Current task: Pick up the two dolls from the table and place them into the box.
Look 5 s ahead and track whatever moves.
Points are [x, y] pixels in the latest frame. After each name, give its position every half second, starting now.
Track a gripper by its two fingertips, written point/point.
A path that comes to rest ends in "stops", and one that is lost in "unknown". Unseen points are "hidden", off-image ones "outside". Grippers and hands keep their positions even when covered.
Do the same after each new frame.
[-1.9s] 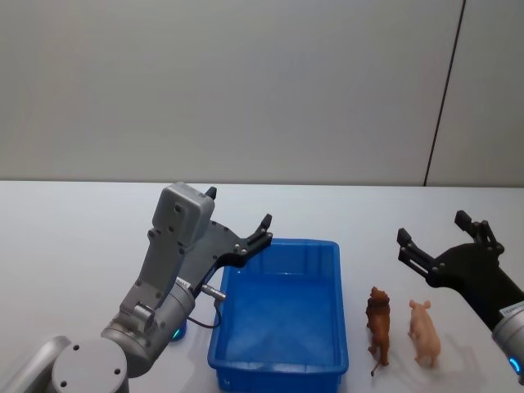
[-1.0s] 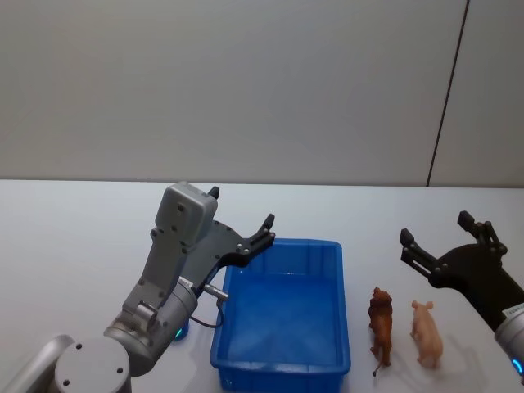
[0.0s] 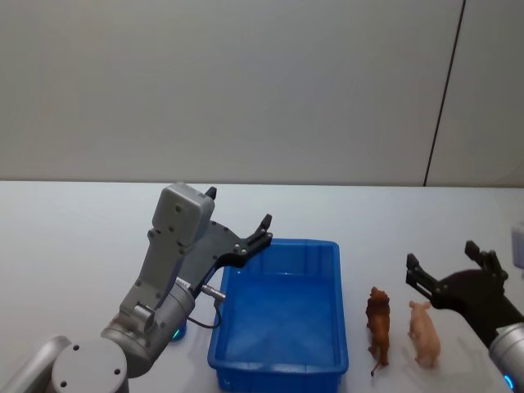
pink toy pig: [425, 333] [425, 333] [425, 333] [425, 333] [427, 327] [431, 307] [413, 274] [356, 266] [293, 314] [282, 329] [272, 344]
robot's right gripper: [409, 256]/[464, 243] [411, 290]/[464, 279] [401, 320]/[452, 309] [400, 336]/[443, 327] [416, 338]/[437, 334] [424, 318]/[444, 313] [404, 287]/[424, 280] [349, 278]/[368, 269] [293, 289]/[314, 276] [278, 293]/[317, 270] [313, 285]/[359, 263]

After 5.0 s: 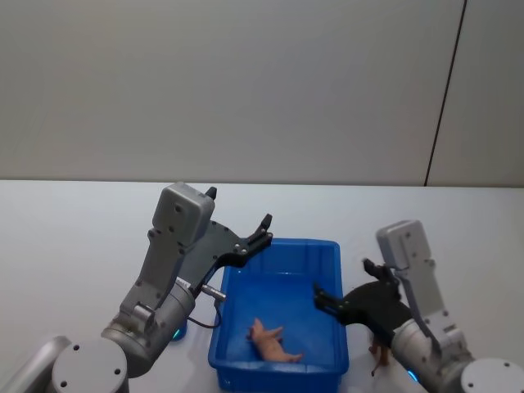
brown toy lion: [379, 325] [379, 325] [379, 324] [379, 321] [380, 319] [387, 305] [378, 273] [336, 262] [318, 283] [301, 304] [287, 321]
robot's right gripper: [313, 285]/[359, 263] [353, 296]/[403, 278] [361, 319]/[411, 304] [353, 335]/[399, 322] [358, 336]/[382, 330] [376, 320]/[391, 316] [373, 288]/[388, 284] [331, 275]/[345, 269] [274, 283]/[301, 268] [278, 278]/[324, 255] [339, 264]/[390, 247]

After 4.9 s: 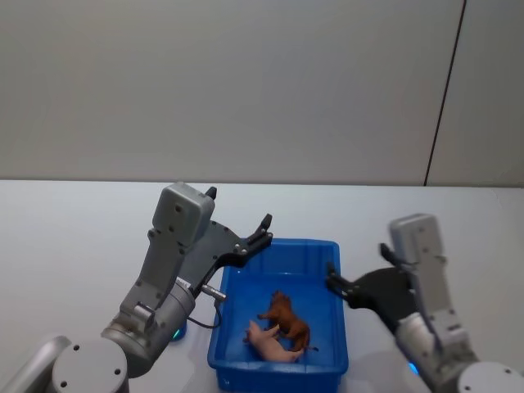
round blue toy: [171, 323] [171, 323] [171, 323] [171, 323] [171, 323] [171, 323] [171, 323] [171, 323] [171, 321] [177, 301] [195, 263]
robot's left gripper: [211, 194]/[262, 220] [211, 194]/[262, 220] [208, 194]/[259, 219] [182, 211]/[233, 232] [151, 242]/[201, 258] [141, 269]/[189, 282] [139, 288]/[186, 298] [145, 297]/[183, 305] [159, 308]/[176, 311] [165, 295]/[176, 298] [184, 252]/[193, 255]
robot's right gripper: [323, 266]/[373, 247] [375, 262]/[430, 248] [391, 262]/[447, 249] [396, 261]/[452, 249] stops

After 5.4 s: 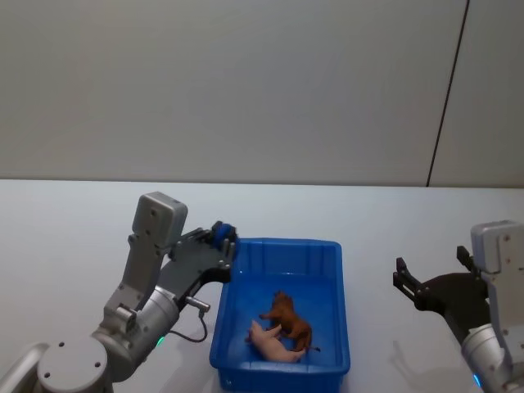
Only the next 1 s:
round blue toy: [223, 242] [245, 289] [251, 320]
robot's left gripper: [214, 231]/[222, 234] [250, 221]/[274, 236] [286, 225]/[325, 260]

